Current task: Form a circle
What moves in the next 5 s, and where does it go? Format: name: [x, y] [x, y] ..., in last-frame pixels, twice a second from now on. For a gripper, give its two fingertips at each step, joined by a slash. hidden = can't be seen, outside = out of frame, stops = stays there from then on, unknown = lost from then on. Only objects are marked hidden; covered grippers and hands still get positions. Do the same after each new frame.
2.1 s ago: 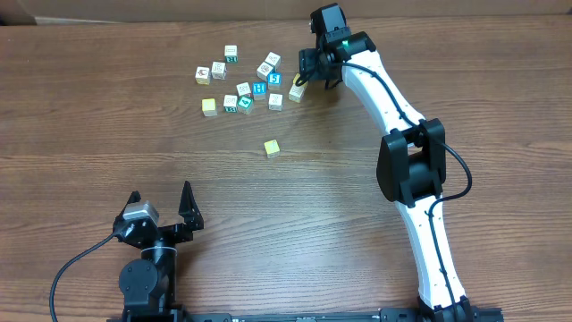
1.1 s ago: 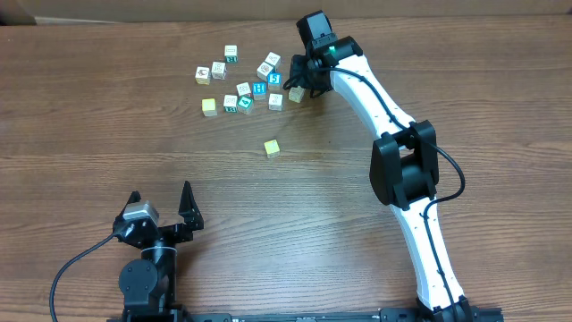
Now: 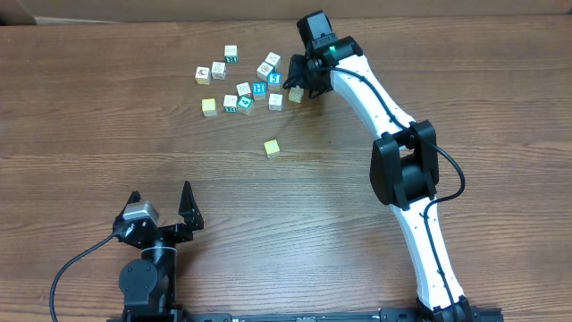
wooden picture block: hidden hidden hidden hidden [336, 116] hidden hidden [354, 100] [354, 100] hidden hidden
robot's right gripper: [289, 79]/[307, 83] [291, 82]/[309, 86] [297, 78]/[307, 80] [319, 62]/[332, 64] [333, 107]/[346, 107] [336, 136]/[349, 136] [322, 108]/[352, 109] [341, 86]/[367, 92] [340, 90]/[363, 95] [344, 88]/[363, 92] [343, 94]/[362, 99]

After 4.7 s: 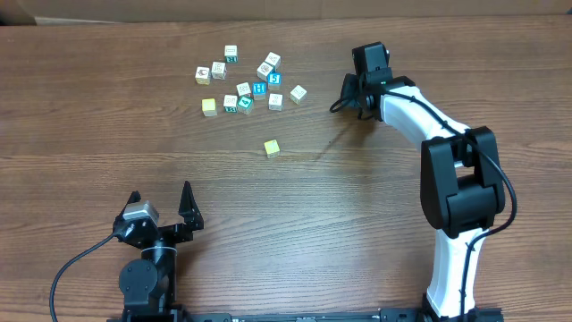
wooden picture block: hidden hidden hidden hidden hidden [360, 148] [348, 167] hidden hidden hidden hidden
robot's right gripper: [344, 92]/[363, 96] [343, 91]/[362, 96] [349, 92]/[357, 94] [370, 74]/[379, 76] [363, 111]/[372, 113] [346, 142]/[356, 143] [337, 166]/[346, 166] [331, 163]/[339, 162] [296, 172]/[304, 168] [290, 168]/[298, 163] [286, 165]/[294, 161]

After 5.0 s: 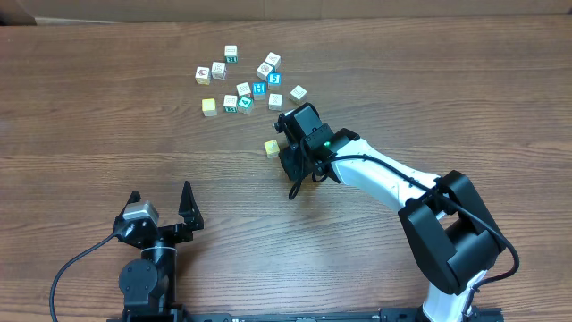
robot's right gripper: [286, 165]/[294, 161] [283, 165]/[293, 160] [281, 169]/[298, 161] [289, 178]/[308, 169] [288, 176]/[305, 169] [292, 176]/[302, 171] [289, 171]/[298, 167] [286, 166]/[294, 161] [288, 164]/[296, 160] [284, 169]/[293, 165] [284, 168]/[293, 163]

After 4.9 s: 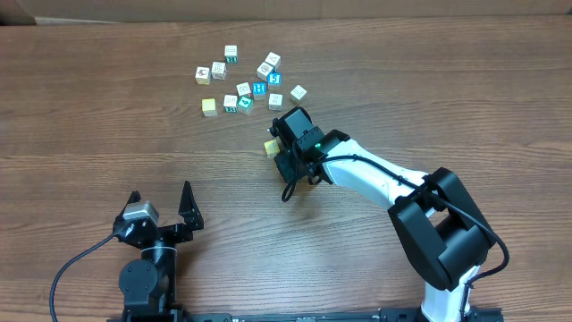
robot's right gripper: [284, 168]/[292, 164] [285, 167]/[294, 162] [283, 168]/[297, 161] [276, 153]/[296, 143] [270, 61]/[306, 50] [303, 50]/[353, 41] [303, 49]/[353, 41] [303, 49]/[353, 40] [299, 50]/[348, 41] [295, 46]/[344, 38] [298, 1]/outside

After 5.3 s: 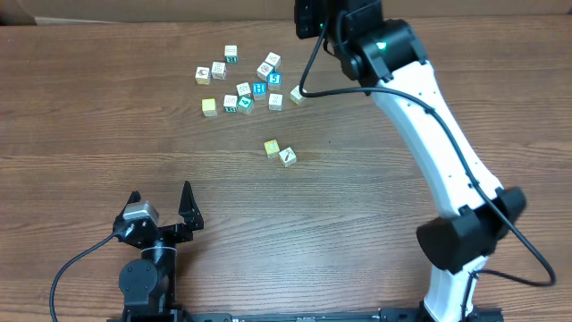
robot's right gripper: [301, 7]/[303, 6] [282, 50]/[305, 46] [280, 79]/[306, 75] [275, 85]/[299, 82] [262, 97]/[285, 98] [265, 102]/[284, 102] [267, 102]/[282, 102] [266, 102]/[283, 102] [266, 87]/[294, 88] [366, 55]/[403, 71] [427, 52]/[460, 74]

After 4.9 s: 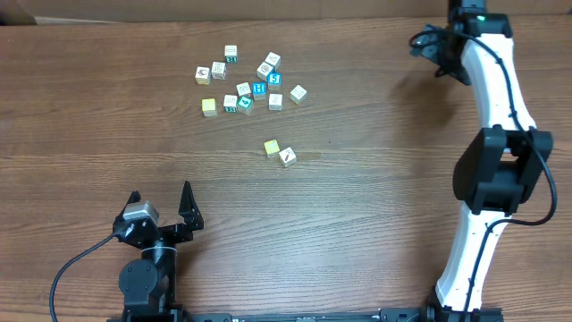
robot's left gripper: [139, 193]/[184, 186] [139, 193]/[184, 186] [139, 193]/[184, 186] [124, 183]/[174, 177] [78, 182]/[143, 174] [86, 85]/[156, 81] [145, 67]/[193, 60] [184, 94]/[204, 87] [193, 90]/[210, 87] [194, 95]/[211, 92] [197, 102]/[212, 100]
robot's right gripper: [419, 52]/[453, 73] [435, 52]/[468, 76] stops

